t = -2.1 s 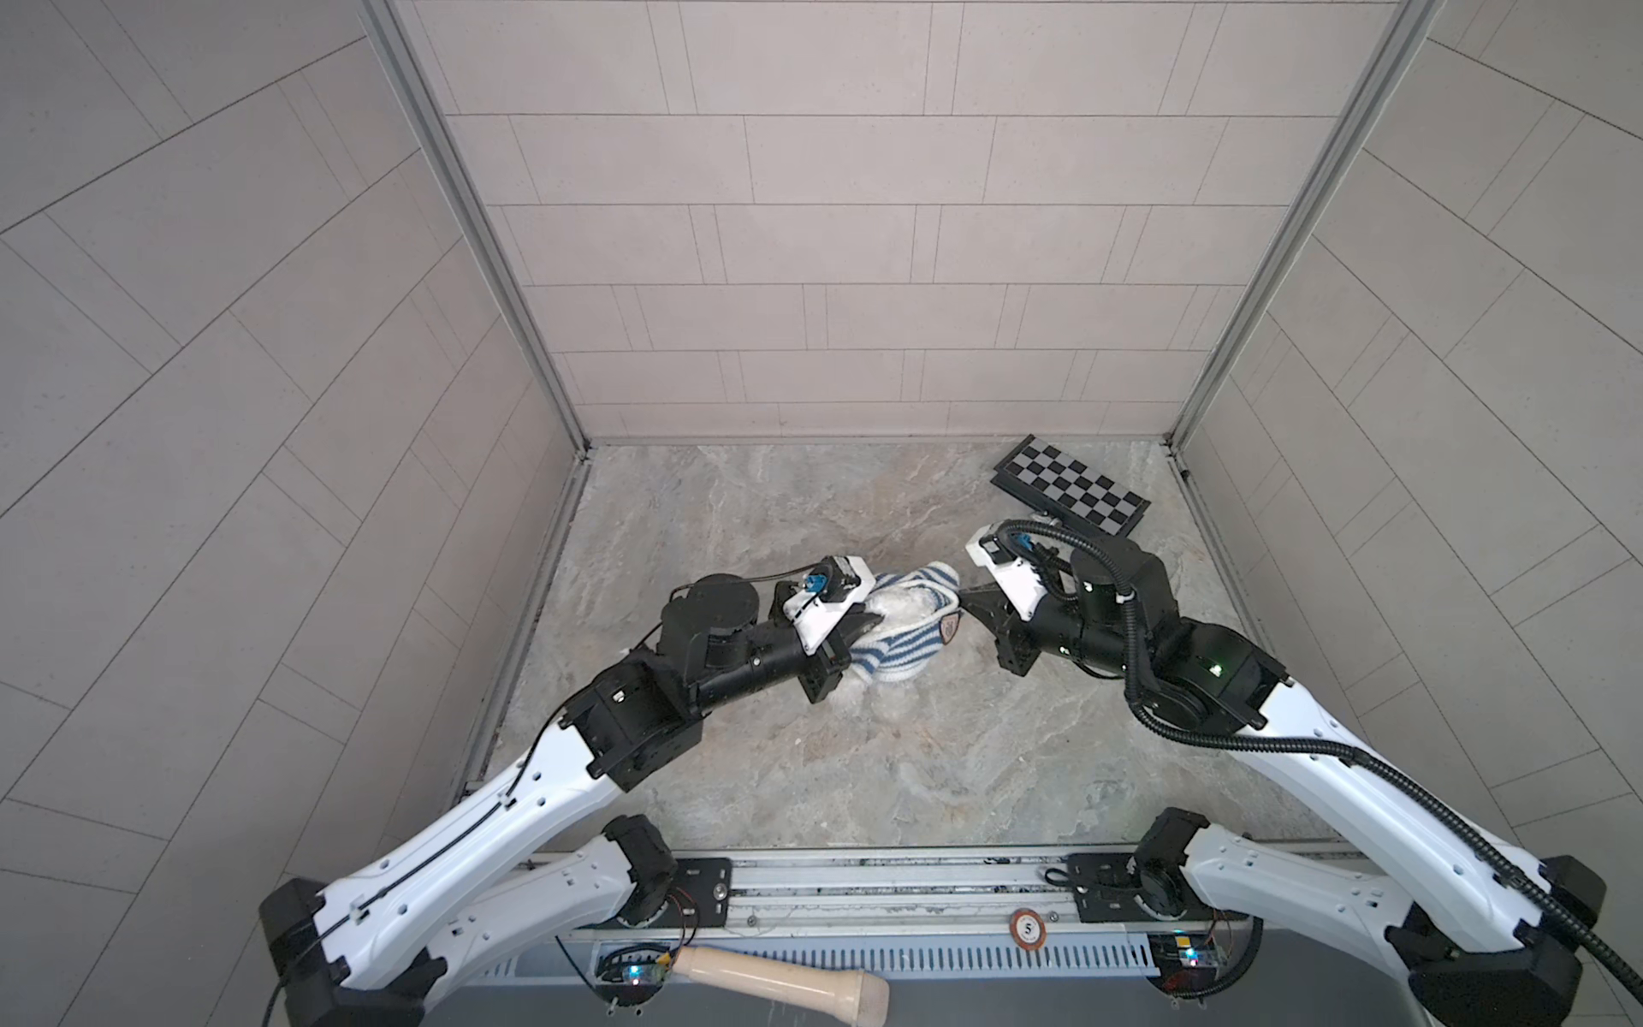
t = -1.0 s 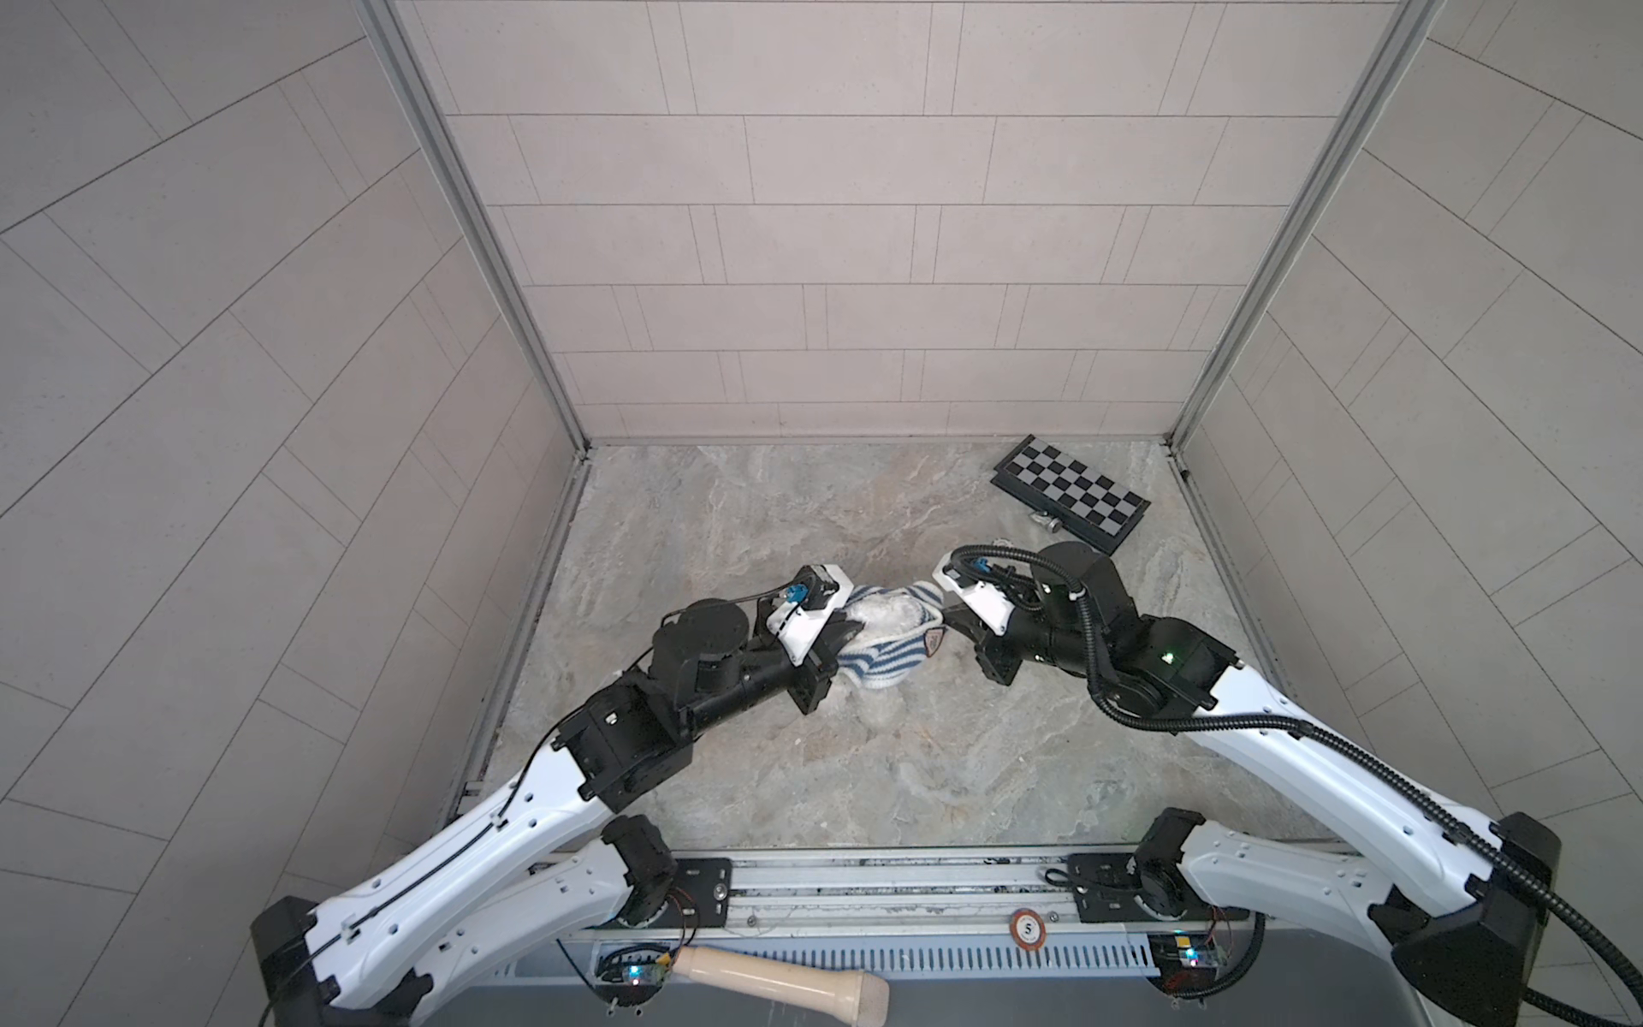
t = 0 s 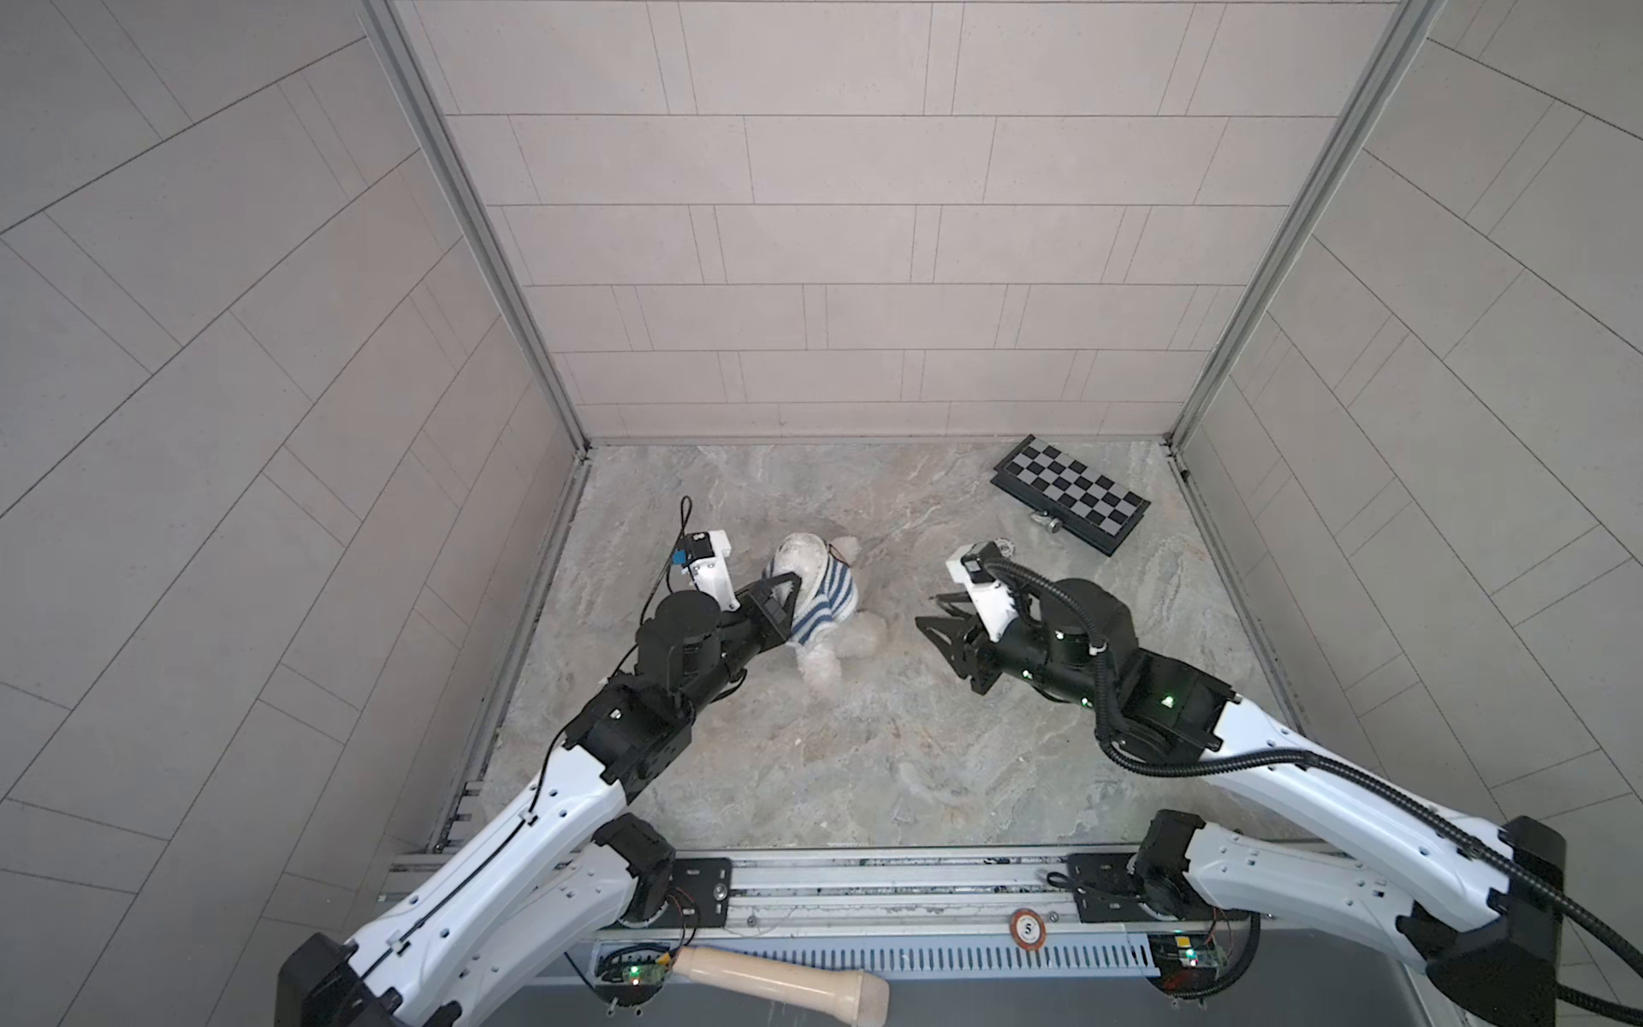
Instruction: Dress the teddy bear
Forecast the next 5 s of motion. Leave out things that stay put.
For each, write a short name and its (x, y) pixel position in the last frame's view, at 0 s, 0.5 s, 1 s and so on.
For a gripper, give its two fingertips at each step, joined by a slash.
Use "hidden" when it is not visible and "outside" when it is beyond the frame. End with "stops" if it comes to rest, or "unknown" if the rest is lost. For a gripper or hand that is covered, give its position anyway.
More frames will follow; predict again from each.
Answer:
white teddy bear: (819, 601) (821, 601) (823, 601) (824, 601) (835, 604) (852, 610) (864, 619) (861, 630) (857, 642) (873, 678) (865, 698)
blue and white striped sweater: (821, 598) (823, 601) (824, 605) (824, 606) (833, 615) (852, 627) (867, 636) (866, 644) (865, 652) (875, 683) (863, 703)
left gripper: (796, 575)/(801, 583) (795, 579)/(800, 587) (794, 584)/(799, 591) (795, 584)/(800, 592) (797, 591)/(803, 597) (805, 603)/(809, 608) (814, 614)/(817, 619) (818, 616)/(821, 623) (821, 619)/(824, 626) (855, 657)/(857, 662) (852, 673)/(855, 680)
right gripper: (934, 598)/(914, 619) (894, 611)/(879, 628) (853, 624)/(843, 638) (838, 631)/(832, 642) (855, 649)/(851, 657) (876, 661)/(875, 669) (894, 665)/(892, 673) (910, 675)/(901, 690) (927, 686)/(909, 706) (934, 606)/(916, 657) (922, 634)/(916, 686)

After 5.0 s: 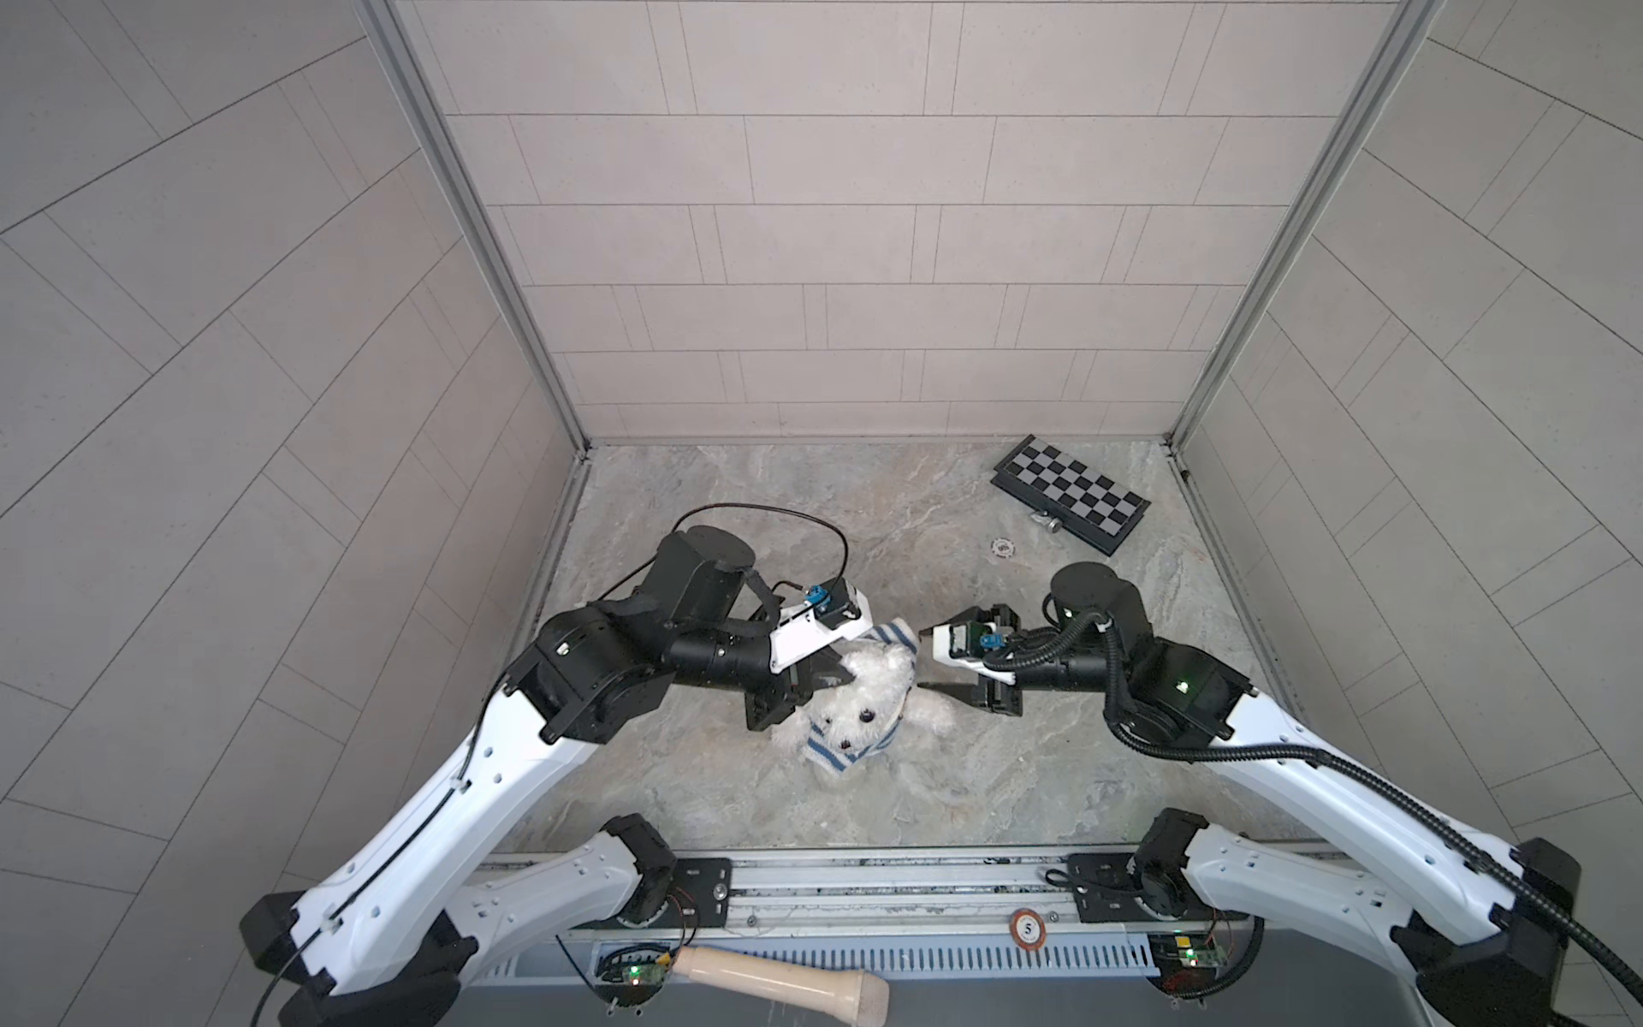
white teddy bear: (865, 698) (862, 712) (859, 726) (852, 738) (859, 742) (858, 737) (847, 693) (855, 678) (865, 655) (853, 679) (856, 682)
blue and white striped sweater: (863, 703) (853, 714) (843, 725) (831, 730) (830, 731) (828, 731) (845, 714) (860, 696) (863, 675) (855, 701) (856, 703)
left gripper: (852, 673)/(855, 680) (832, 666)/(835, 674) (812, 660)/(814, 668) (799, 656)/(802, 663) (802, 658)/(805, 666) (803, 666)/(805, 674) (811, 660)/(814, 668) (832, 639)/(834, 644) (845, 611)/(847, 616) (839, 636)/(842, 643) (839, 641)/(841, 649)
right gripper: (922, 634)/(916, 686) (918, 662)/(915, 697) (915, 690)/(914, 709) (906, 711)/(906, 721) (900, 711)/(900, 721) (881, 711)/(880, 720) (888, 662)/(883, 675) (922, 629)/(906, 662) (929, 649)/(914, 706) (886, 604)/(882, 661) (857, 607)/(857, 648)

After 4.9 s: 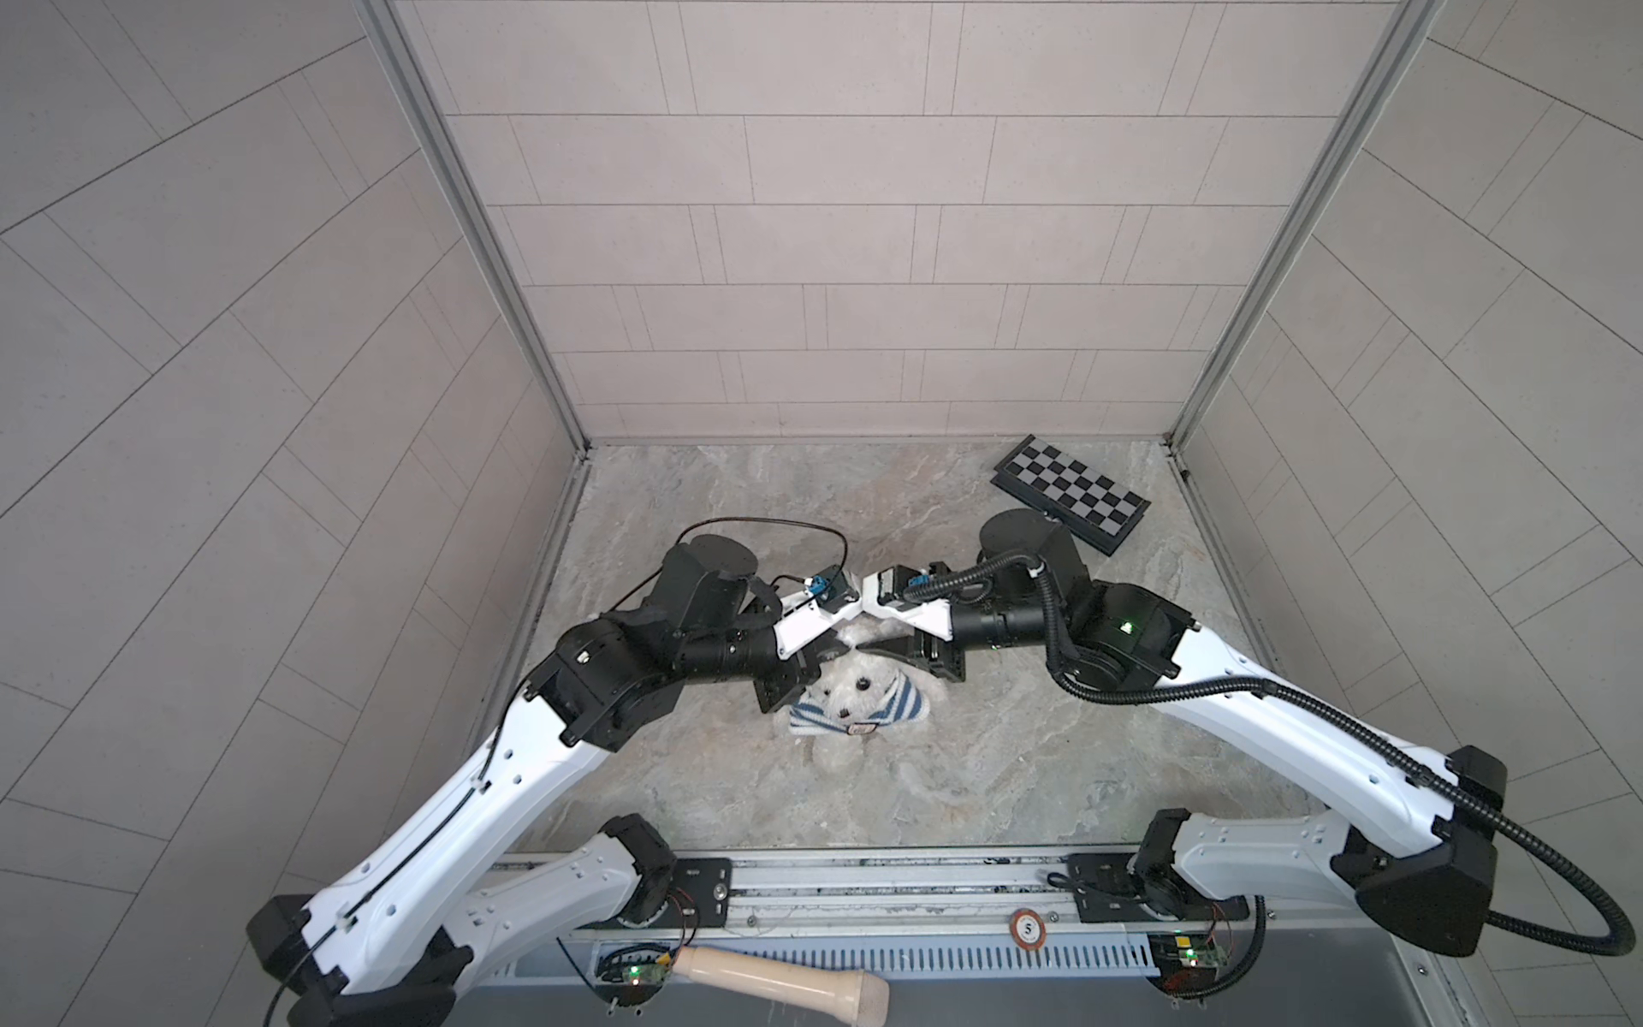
white teddy bear: (857, 683) (851, 676) (854, 677) (859, 677) (866, 665) (872, 638) (884, 628) (903, 613) stops
blue and white striped sweater: (857, 703) (851, 699) (854, 700) (859, 699) (867, 686) (877, 658) (887, 649) (903, 637) stops
left gripper: (839, 642)/(842, 650) (835, 640)/(838, 647) (840, 641)/(842, 648) (847, 641)/(850, 648) (844, 635)/(846, 643) (803, 633)/(803, 650) (820, 659)/(816, 701) (838, 649)/(835, 681) (843, 636)/(843, 655) (857, 650)/(860, 675) (857, 647)/(857, 657)
right gripper: (857, 606)/(857, 647) (853, 610)/(855, 654) (859, 614)/(858, 655) (868, 618)/(863, 650) (886, 618)/(880, 631) (921, 591)/(916, 604) (950, 573)/(944, 591) (992, 564)/(984, 582) (1008, 564)/(1002, 582) (1004, 544)/(996, 565) (999, 542)/(991, 560)

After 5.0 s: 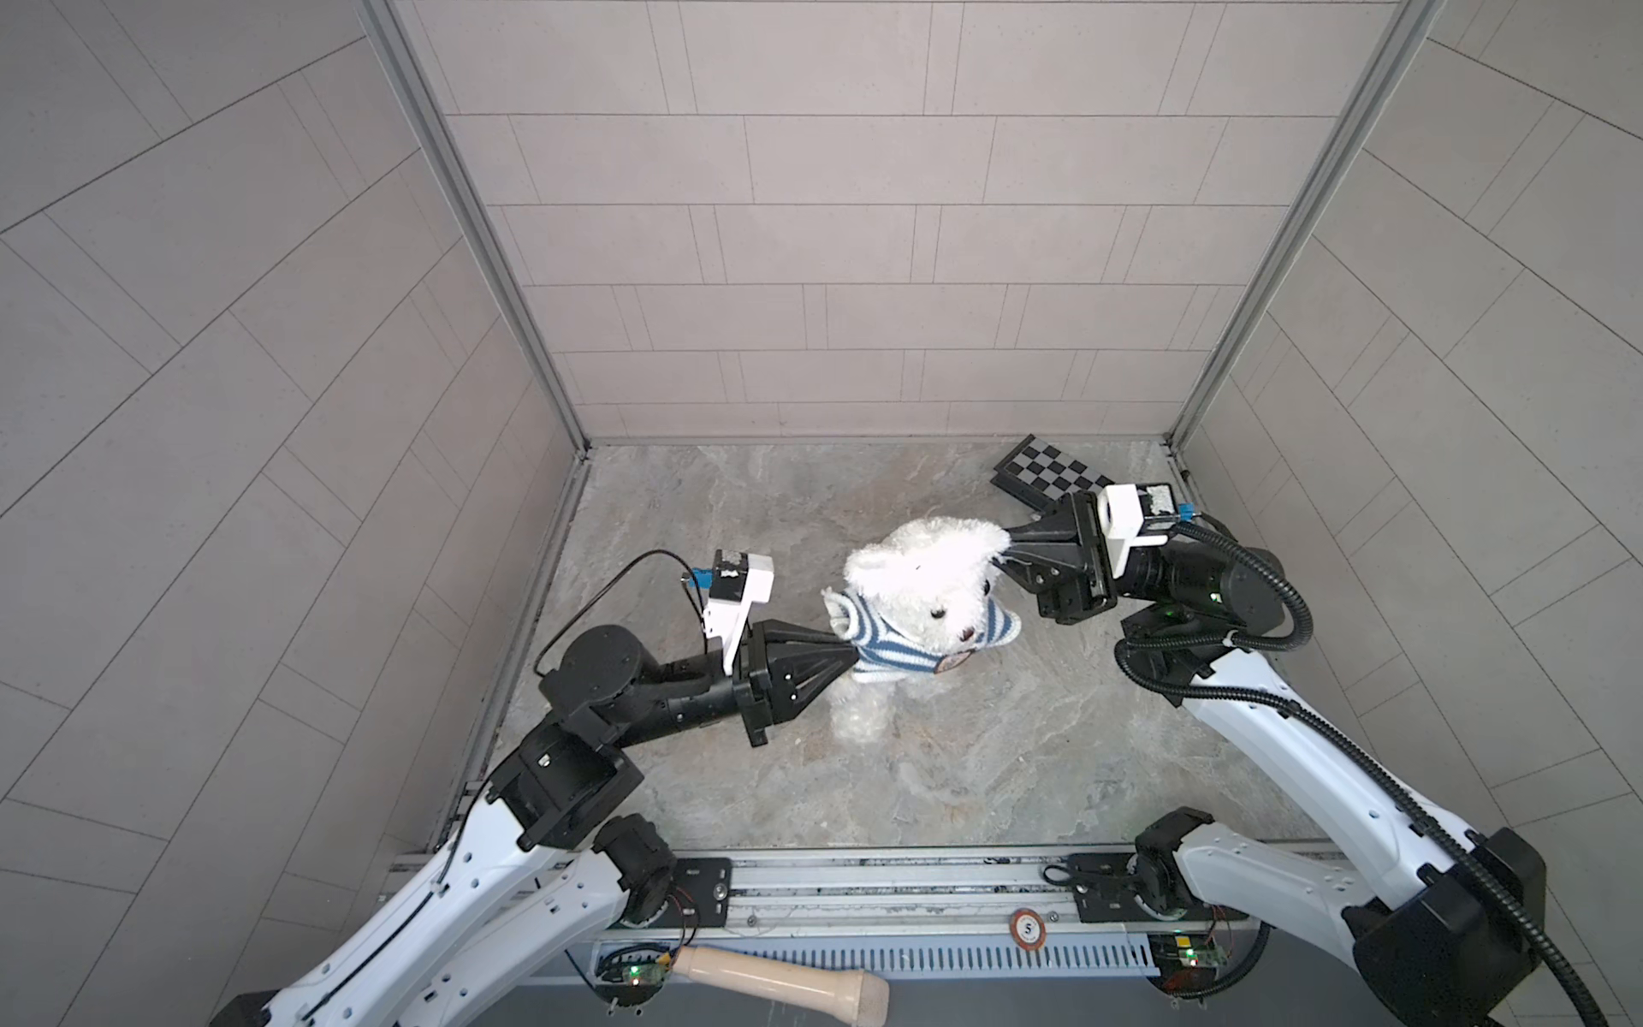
white teddy bear: (914, 608) (914, 611) (914, 615) (916, 619) (925, 621) (933, 623) (942, 627) (942, 623) (925, 634) (905, 656) (908, 662)
blue and white striped sweater: (914, 637) (914, 634) (910, 633) (909, 632) (913, 636) (916, 640) (921, 645) (923, 644) (914, 652) (901, 669) (903, 679)
left gripper: (857, 647)/(857, 657) (850, 637)/(850, 644) (831, 644)/(831, 652) (819, 652)/(819, 660) (835, 666)/(835, 674) (844, 683)/(844, 691) (852, 701)/(852, 709) (875, 692)/(875, 699) (862, 654)/(876, 673) (828, 602)/(863, 635) (851, 600)/(881, 636)
right gripper: (999, 542)/(991, 560) (994, 549)/(986, 567) (988, 538)/(982, 552) (981, 526)/(973, 534) (966, 518)/(959, 528) (966, 509)/(958, 520) (974, 503)/(966, 513) (961, 504)/(953, 514) (937, 543)/(931, 555) (914, 605)/(913, 617) (909, 616)/(909, 629)

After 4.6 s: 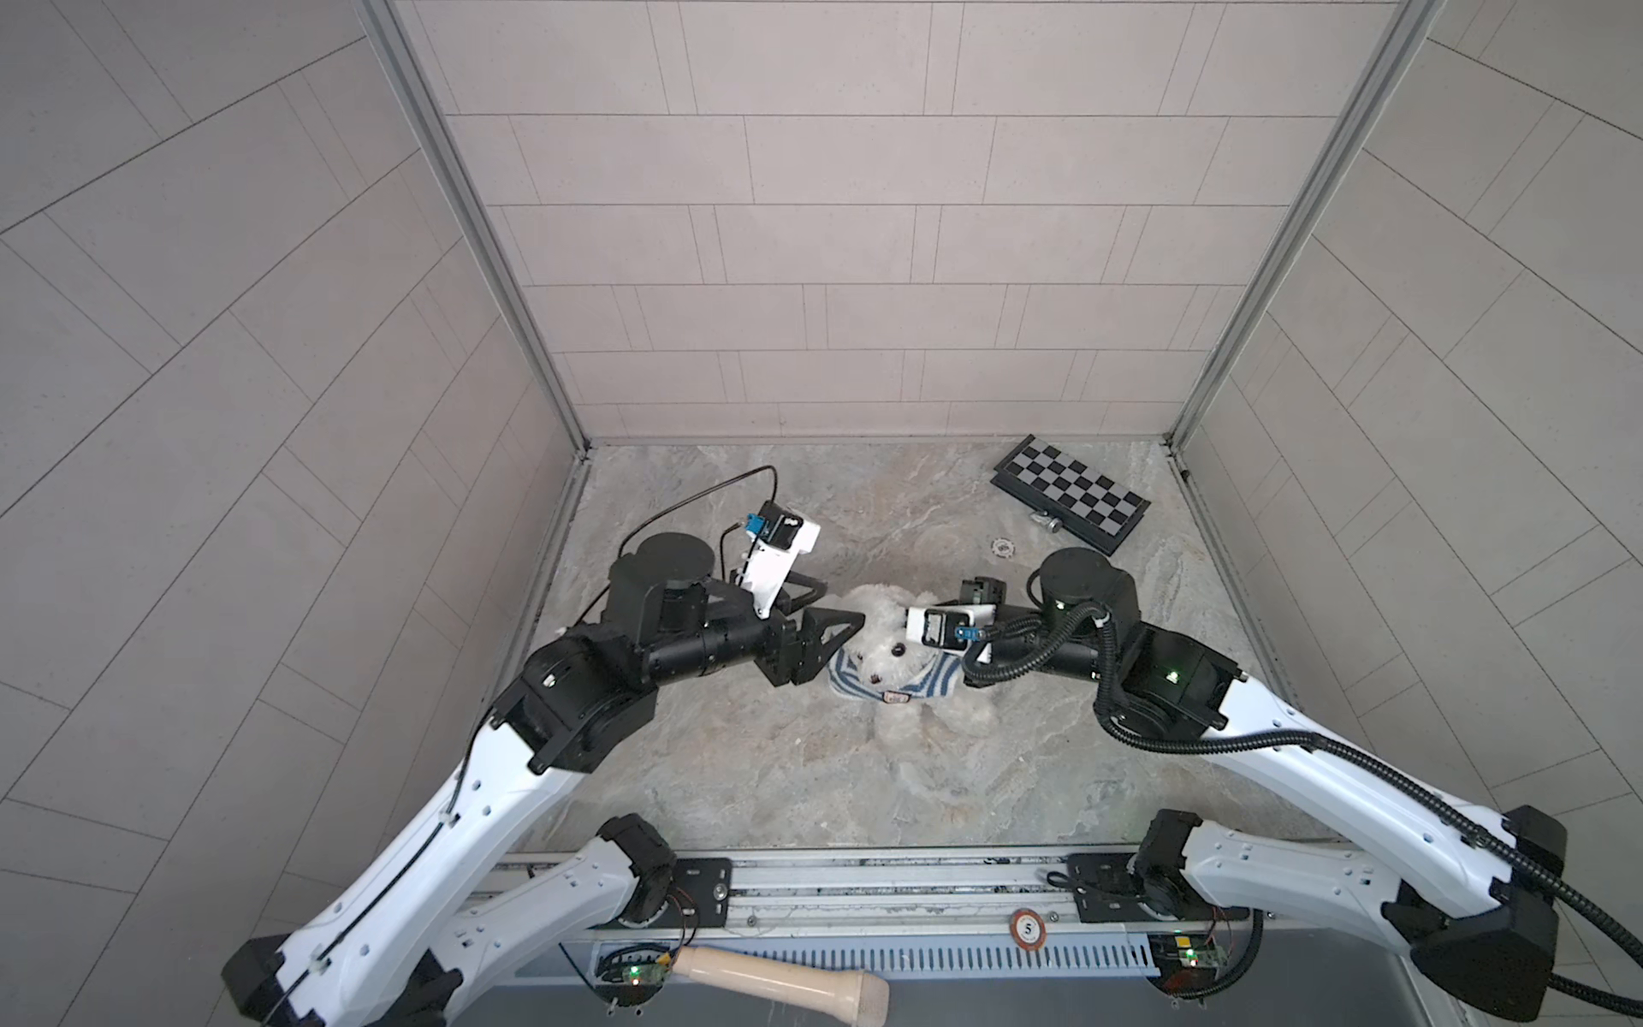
white teddy bear: (904, 657) (909, 663) (922, 678) (900, 636) (888, 613) (886, 611) (876, 613) (874, 616) (882, 623) (885, 633) (886, 639)
blue and white striped sweater: (899, 673) (904, 680) (909, 688) (892, 651) (885, 631) (886, 629) (878, 629) (879, 628) (891, 631) (902, 639) (916, 647)
left gripper: (829, 585)/(865, 619) (857, 604)/(885, 641) (888, 634)/(893, 644) (863, 609)/(865, 618) (852, 598)/(852, 605) (855, 602)/(855, 610) (855, 608)/(855, 615) (853, 612)/(853, 620) (847, 617)/(847, 624) (840, 625)/(840, 633) (827, 629)/(827, 637)
right gripper: (909, 616)/(909, 629) (909, 616)/(909, 629) (906, 616)/(911, 634) (961, 601)/(946, 627) (972, 600)/(951, 628) (936, 612)/(923, 634) (916, 614)/(906, 634) (914, 615)/(907, 630) (937, 615)/(931, 624) (956, 615)/(951, 623) (976, 619)/(973, 626)

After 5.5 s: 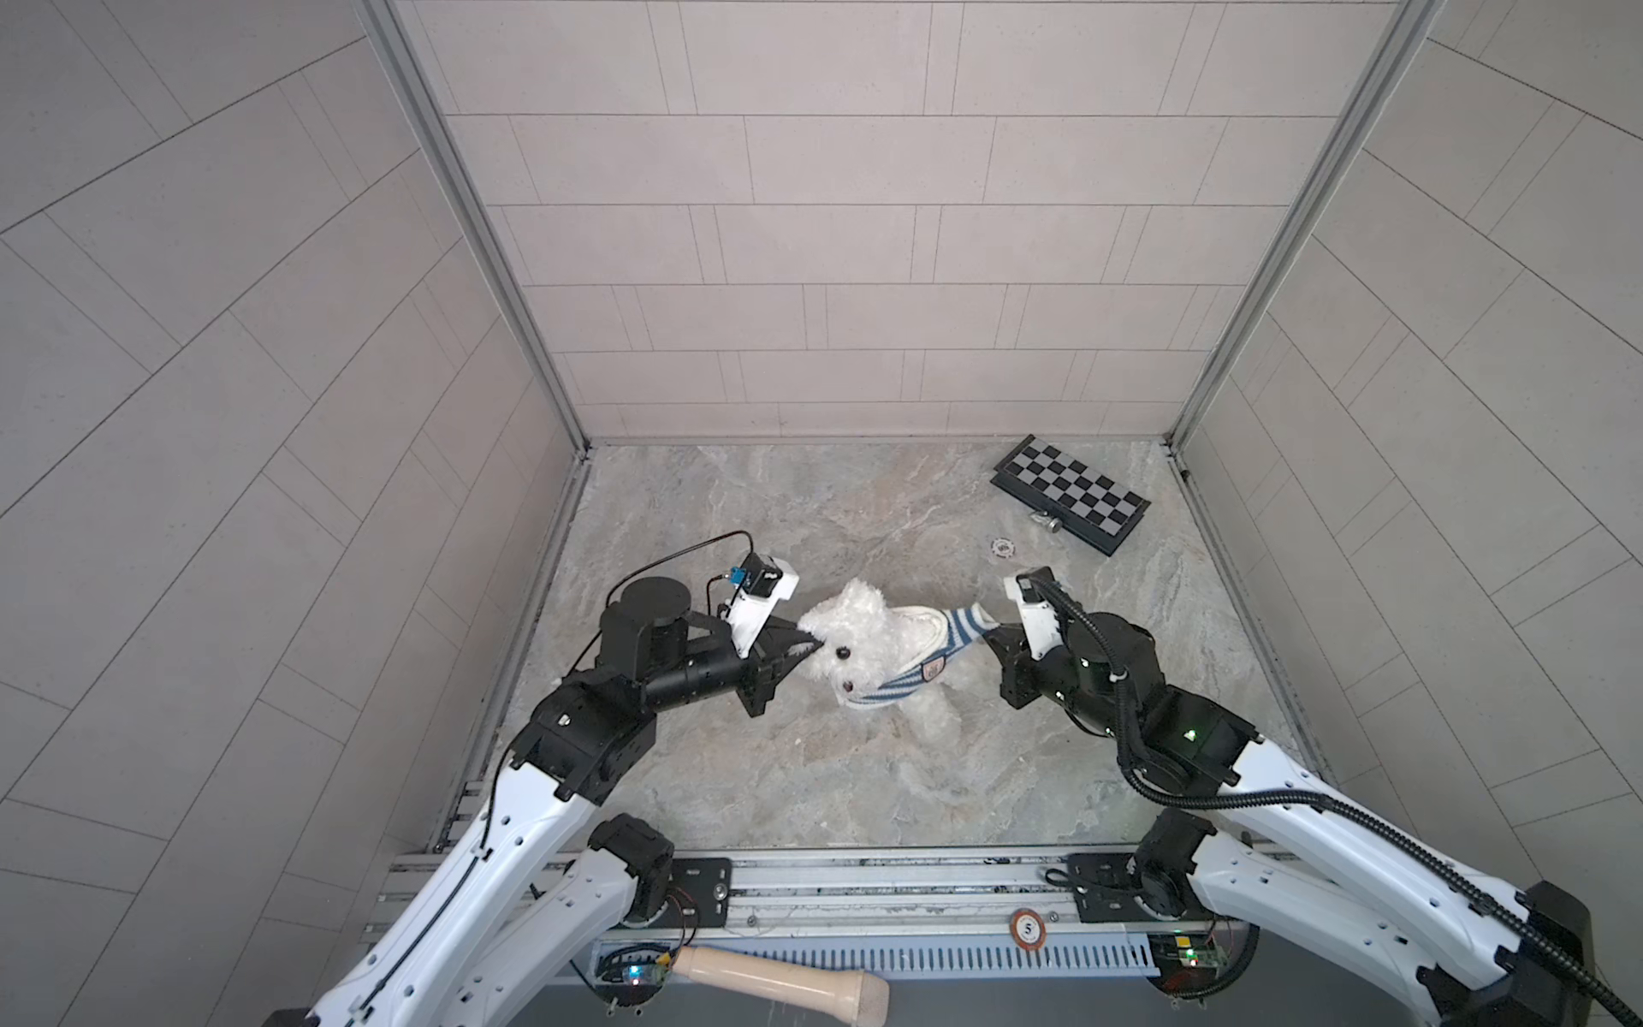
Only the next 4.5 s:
white teddy bear: (880, 644) (875, 644) (871, 637) (869, 631) (888, 589) (898, 569) stops
blue and white striped sweater: (922, 657) (922, 657) (898, 641) (891, 638) (904, 593) (910, 572) (910, 570) (909, 565) (911, 558) (911, 552)
left gripper: (821, 639)/(821, 647) (814, 639)/(814, 647) (817, 633)/(817, 640) (820, 630)/(820, 638) (810, 598)/(812, 606) (801, 587)/(804, 593) stops
right gripper: (983, 629)/(981, 637) (988, 629)/(986, 637) (946, 613)/(939, 626) (921, 622)/(906, 645) (931, 625)/(917, 646) (931, 616)/(915, 638) (925, 608)/(907, 633) (923, 598)/(909, 619) (927, 579)/(917, 593) (929, 565)/(924, 573)

